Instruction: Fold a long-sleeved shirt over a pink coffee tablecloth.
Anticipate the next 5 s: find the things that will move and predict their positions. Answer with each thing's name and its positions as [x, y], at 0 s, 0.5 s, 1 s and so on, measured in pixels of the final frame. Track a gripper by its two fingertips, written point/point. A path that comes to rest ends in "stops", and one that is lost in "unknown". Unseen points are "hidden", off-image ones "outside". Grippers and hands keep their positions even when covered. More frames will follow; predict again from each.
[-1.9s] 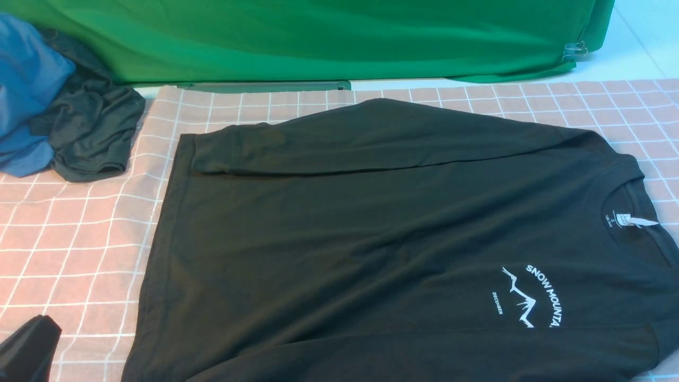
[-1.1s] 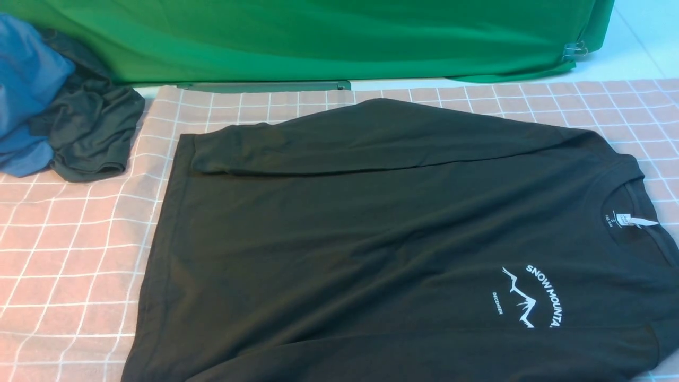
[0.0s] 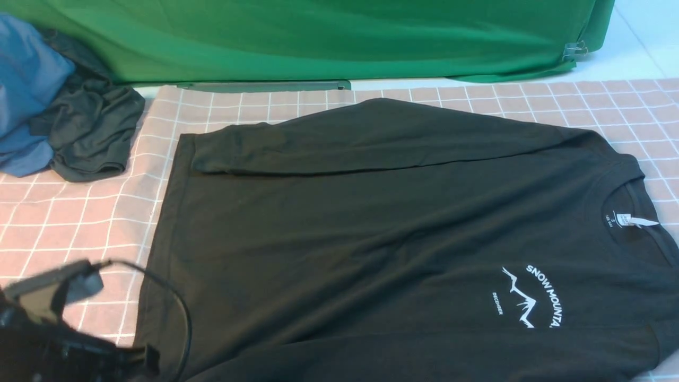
robot's left gripper: outside outside [143, 381]/[153, 381] outside outside [156, 281]/[161, 281] [162, 205]/[167, 205] [159, 177]/[163, 177] [180, 173]/[184, 173] [173, 173]/[183, 174] [178, 231]/[186, 230]
robot's right gripper: outside [552, 244]/[556, 242] [529, 233]/[532, 232] [528, 231]/[531, 229] [528, 231]/[531, 229] [527, 227]/[530, 225] [527, 227]/[530, 225] [527, 227]/[530, 225] [529, 237]/[533, 235] [529, 239]/[534, 237] [567, 296]/[571, 294]

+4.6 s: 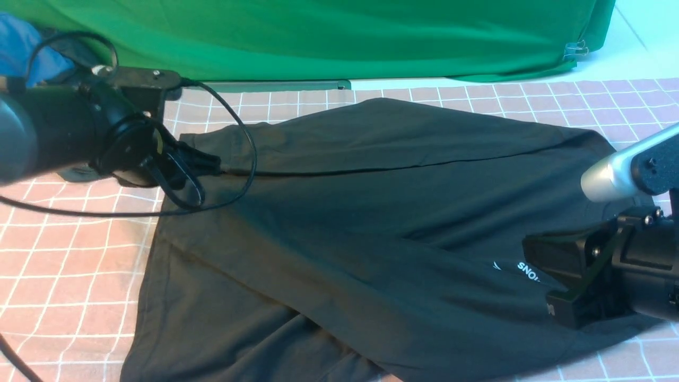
robot's left gripper: [165, 172]/[180, 174] [192, 275]/[194, 274] outside outside outside outside outside outside outside outside outside
robot's right gripper: [530, 243]/[535, 241] [566, 302]/[570, 300] outside/[519, 369] outside/[452, 363] [445, 375]/[449, 370] outside outside/[523, 368] [536, 345]/[560, 313] [532, 325]/[556, 296] [611, 312]/[614, 310] [590, 359]/[633, 346]

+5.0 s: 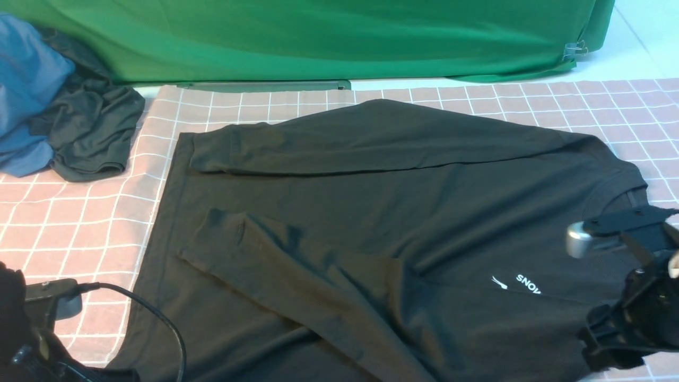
robot's left gripper: outside outside outside outside outside [150, 181]/[154, 180] [181, 151]/[200, 145] [197, 166]/[213, 161] [182, 124]/[185, 123] [154, 133]/[157, 132] [130, 256]/[134, 255]
robot's right gripper: [590, 359]/[633, 346] [572, 356]/[592, 351] [600, 362]/[605, 360] outside outside/[675, 379] [662, 361]/[665, 359] [664, 335]/[667, 334] [660, 328]/[663, 327] [655, 318]/[659, 316] [653, 312]/[656, 310] [649, 303]/[653, 301]

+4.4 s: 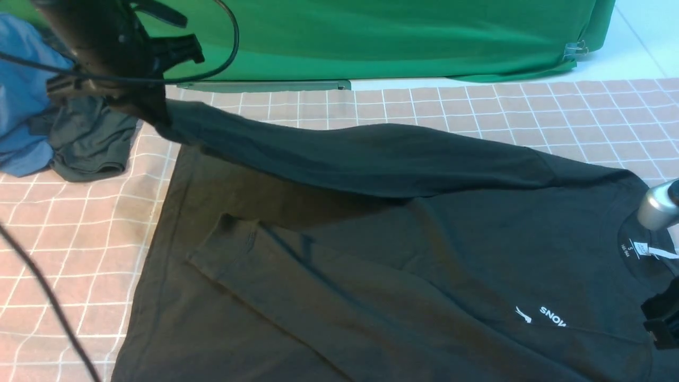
robot's left gripper: [160, 118]/[162, 117] [139, 235]/[142, 234] [133, 305]/[147, 300] [123, 224]/[143, 218] [150, 211]/[152, 211] [149, 212]/[151, 212] [152, 204]/[153, 204] stops
robot's right gripper: [653, 312]/[656, 311] [649, 304]/[654, 302] [643, 287]/[648, 285] [628, 218]/[631, 217] [547, 147]/[573, 142] [500, 189]/[527, 180] [506, 150]/[508, 149] [463, 177]/[482, 165] [474, 176]/[486, 169] [486, 154]/[489, 153] [502, 121]/[504, 120]

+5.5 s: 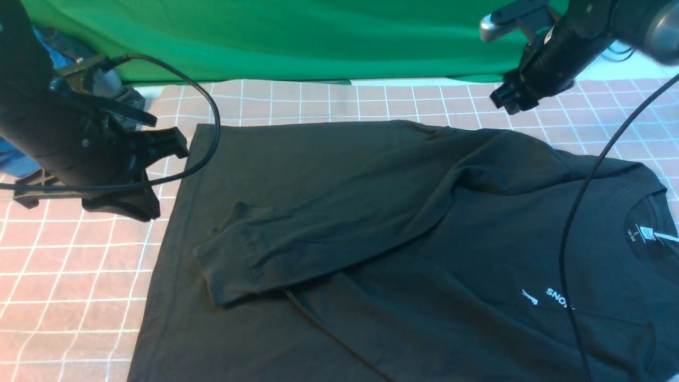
dark long-sleeved shirt: [407, 259] [407, 259] [407, 259] [407, 259] [406, 259] [403, 261] [403, 261] [403, 261] [400, 236] [398, 215] [398, 214]
robot's left gripper: [150, 209]/[152, 208] [136, 336]/[137, 335] outside outside outside outside outside [117, 370]/[120, 369] [130, 246]/[133, 245] [155, 180]/[157, 179] [166, 183]/[168, 181]
robot's right gripper: [505, 105]/[526, 95] [585, 108]/[588, 107] [604, 164]/[607, 163] [594, 178]/[597, 177] [623, 304]/[626, 303] outside outside outside [572, 274]/[576, 270] [538, 197]/[544, 195] [497, 228]/[523, 211]

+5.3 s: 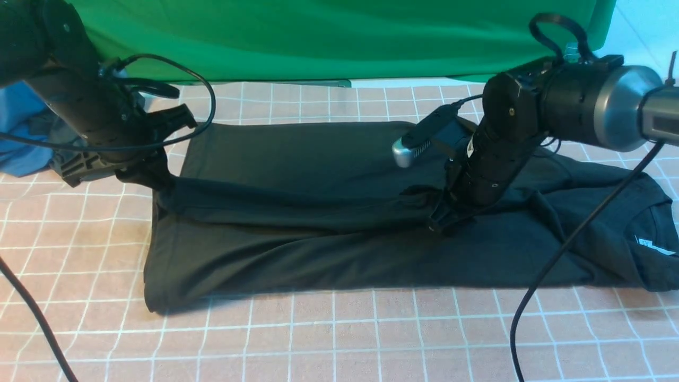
dark long-sleeved shirt: [398, 214] [398, 214] [398, 214] [398, 214] [398, 214] [400, 213] [408, 204] [416, 196] [415, 181] [410, 181] [406, 184]
robot's left gripper: [166, 184]/[168, 183] [164, 188]/[167, 187] [164, 190]/[167, 189] [164, 190]/[167, 189] [164, 190]/[167, 189] [165, 190]/[167, 189] [169, 190]/[171, 189] [163, 122]/[165, 121] [177, 107]/[179, 106] [180, 97]/[182, 95] [179, 84]/[180, 83]
robot's right gripper: [441, 229]/[464, 208] [442, 190]/[463, 172] [477, 187]/[500, 170] [473, 200]/[485, 192] [470, 185]/[487, 173] [472, 197]/[490, 185] [475, 200]/[482, 196] [512, 142]/[515, 140] [513, 106]/[517, 104] [492, 109]/[506, 101] [508, 90]/[512, 89]

